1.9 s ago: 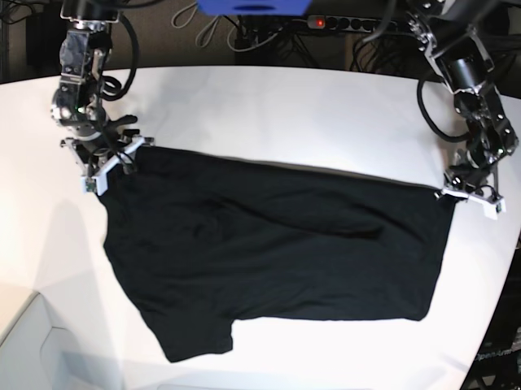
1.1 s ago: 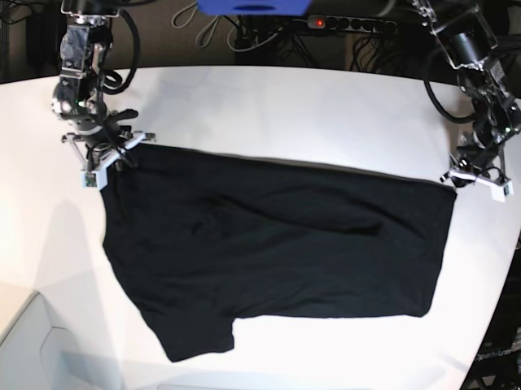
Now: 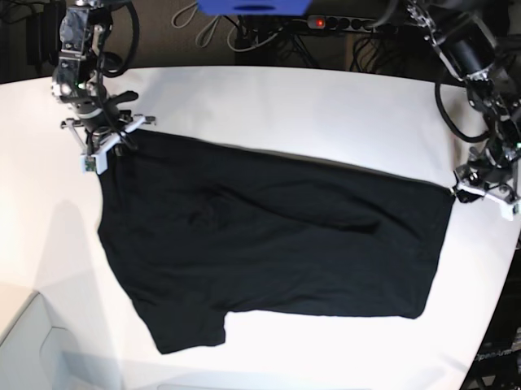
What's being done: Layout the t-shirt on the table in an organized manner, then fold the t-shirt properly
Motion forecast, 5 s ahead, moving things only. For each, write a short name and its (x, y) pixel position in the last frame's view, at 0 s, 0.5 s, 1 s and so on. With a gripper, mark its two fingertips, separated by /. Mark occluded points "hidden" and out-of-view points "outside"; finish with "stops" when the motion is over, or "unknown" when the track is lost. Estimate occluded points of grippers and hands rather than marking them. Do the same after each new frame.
black t-shirt: (263, 236) (263, 236) (266, 234) (271, 230) (275, 215) (278, 191) (285, 175) stops
robot's left gripper: (475, 193)/(459, 201) (460, 210)/(445, 218) (443, 210)/(442, 210) (460, 201)/(458, 202) (459, 175)/(457, 176) (466, 155)/(465, 156) (475, 122)/(473, 122) (476, 113)/(465, 118) (486, 127)/(474, 132) (496, 170)/(484, 176) (513, 197)/(503, 205)
robot's right gripper: (127, 148)/(125, 148) (127, 148)/(125, 148) (127, 149)/(125, 149) (127, 151)/(125, 151) (127, 145)/(125, 145) (126, 115)/(123, 115) (131, 96)/(128, 96) (136, 95)/(125, 96) (137, 96)/(122, 97) (139, 116)/(109, 118) (151, 219)/(122, 222)

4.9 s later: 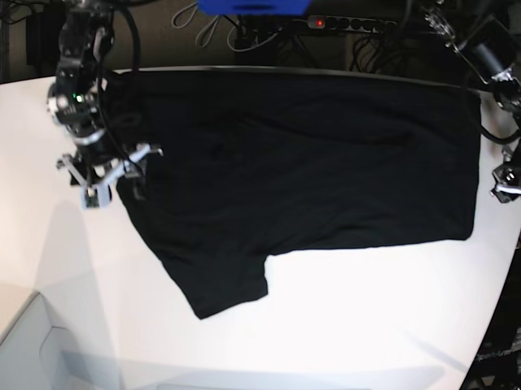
black t-shirt: (287, 172) (287, 172) (287, 172) (287, 172) (287, 172) (287, 172) (287, 172) (289, 168) (291, 161) (293, 145) (292, 131)
robot's left gripper: (509, 194)/(499, 201) outside (511, 210)/(501, 217) (492, 226)/(481, 232) (478, 229)/(467, 234) (472, 231)/(461, 236) (461, 232)/(458, 233) (457, 230)/(456, 230) (478, 224)/(476, 225) (493, 217)/(492, 217) (491, 164)/(490, 165)
robot's right gripper: (144, 197)/(113, 199) (168, 263)/(142, 265) (177, 250)/(152, 253) (166, 250)/(165, 250) (168, 244)/(166, 244) (168, 244)/(166, 244) (168, 244)/(166, 244) (175, 237)/(173, 237) (143, 243)/(141, 243) (142, 208)/(139, 209) (145, 174)/(143, 175)

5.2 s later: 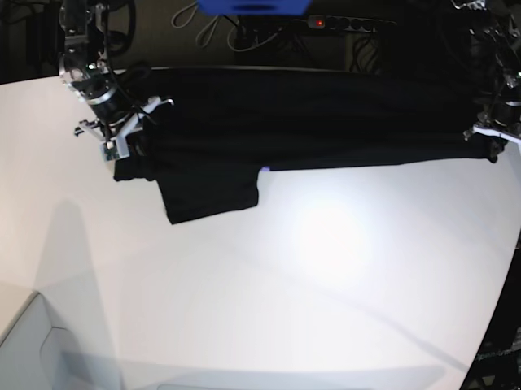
black t-shirt: (291, 127) (291, 122) (291, 116) (288, 144) (282, 138) (282, 139) (282, 139) (283, 139) (284, 137) (287, 133) (289, 133)
robot's left gripper: (491, 155)/(490, 155) (491, 154)/(489, 155) (483, 155)/(482, 155) (471, 162)/(470, 162) (468, 172)/(466, 172) (472, 170)/(461, 174) (472, 169)/(461, 173) (472, 169)/(461, 173) (472, 168)/(461, 172) (472, 165)/(461, 169) (473, 162)/(462, 166)
robot's right gripper: (146, 157)/(144, 157) (148, 148)/(146, 149) (149, 116)/(147, 117) (152, 148)/(147, 149) (135, 138)/(117, 141) (134, 197)/(109, 201) (176, 227)/(151, 231) (167, 216)/(153, 218) (164, 218)/(162, 218) (145, 166)/(144, 167) (126, 141)/(125, 141)

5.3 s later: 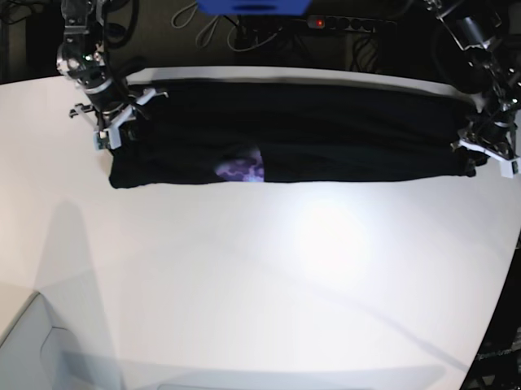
black t-shirt: (290, 133) (299, 131) (305, 131) (308, 130) (312, 130) (315, 134) (321, 148) (302, 146) (281, 145) (274, 146) (273, 146)
robot's left gripper: (473, 161)/(462, 165) (490, 156)/(464, 161) (496, 154)/(469, 161) (502, 134)/(478, 145) (494, 128)/(471, 139) (481, 137)/(479, 138) (498, 187)/(495, 188) (457, 201)/(453, 202) (355, 179)/(351, 178) (321, 181)/(317, 180) (317, 179)/(313, 178)
robot's right gripper: (140, 137)/(139, 137) (152, 138)/(150, 138) (163, 137)/(158, 138) (165, 137)/(160, 138) (170, 140)/(165, 140) (170, 141)/(165, 142) (169, 143)/(164, 144) (169, 144)/(164, 145) (172, 146)/(167, 147) stops

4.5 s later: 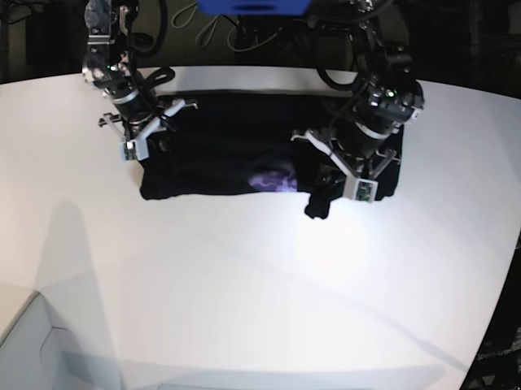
black t-shirt: (274, 146) (273, 146) (272, 146) (272, 147) (271, 149) (270, 150) (271, 149) (286, 153) (315, 162) (330, 163) (328, 167)
robot's left gripper: (321, 181)/(317, 180) (317, 179)/(313, 178) (321, 182)/(300, 176) (418, 173)/(399, 175) (407, 173)/(390, 176) (409, 179)/(392, 181) (410, 178)/(393, 181) (410, 178)/(393, 181) (410, 178)/(393, 180) (409, 177)/(392, 180) (420, 178)/(403, 180)
robot's right gripper: (173, 146)/(168, 147) (173, 146)/(168, 147) (173, 146)/(168, 147) (173, 149)/(168, 150) (177, 166)/(152, 169) (166, 153)/(132, 154) (168, 151)/(153, 151) (173, 169)/(168, 169) (280, 176)/(275, 179) (362, 182)/(358, 185) (345, 176)/(341, 179)

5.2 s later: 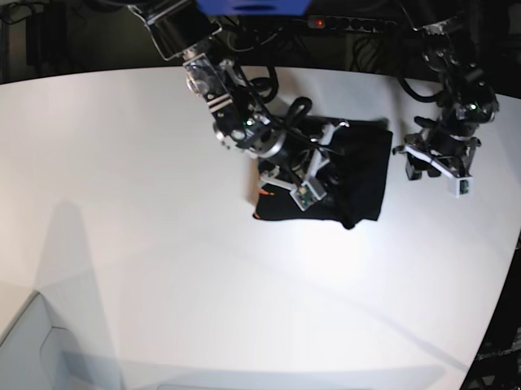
black t-shirt: (324, 171) (331, 172) (337, 174) (344, 175) (336, 171) (335, 169) (335, 168) (335, 168) (334, 175) (307, 185) (281, 195)
robot's left gripper: (427, 174)/(409, 176) (414, 175)/(408, 175) (403, 176)/(399, 177) (397, 178)/(392, 179) (397, 178)/(393, 178) (431, 183)/(426, 184) (429, 182)/(393, 185) (392, 169)/(355, 175) (383, 181)/(357, 187) (361, 207)/(355, 207) (294, 221)/(290, 216)
robot's right gripper: (341, 182)/(337, 185) (354, 200)/(349, 204) (370, 197)/(366, 201) (396, 181)/(393, 185) (402, 175)/(387, 194) (378, 199)/(349, 225) (285, 188)/(253, 206) (266, 174)/(234, 189) (262, 170)/(230, 186) (221, 170)/(187, 183) (140, 145)/(107, 149)

